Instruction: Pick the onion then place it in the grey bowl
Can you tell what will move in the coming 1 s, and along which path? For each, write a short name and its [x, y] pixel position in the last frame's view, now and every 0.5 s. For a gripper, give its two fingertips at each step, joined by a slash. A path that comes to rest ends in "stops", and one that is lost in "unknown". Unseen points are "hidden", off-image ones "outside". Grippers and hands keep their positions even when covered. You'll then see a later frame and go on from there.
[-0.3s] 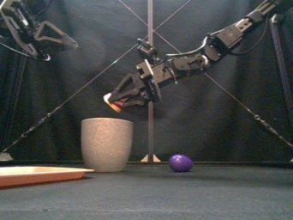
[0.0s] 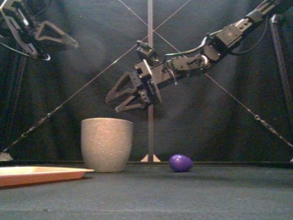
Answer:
right gripper: [106, 102]/[116, 110] [111, 92]/[120, 102] [157, 57]/[156, 73]

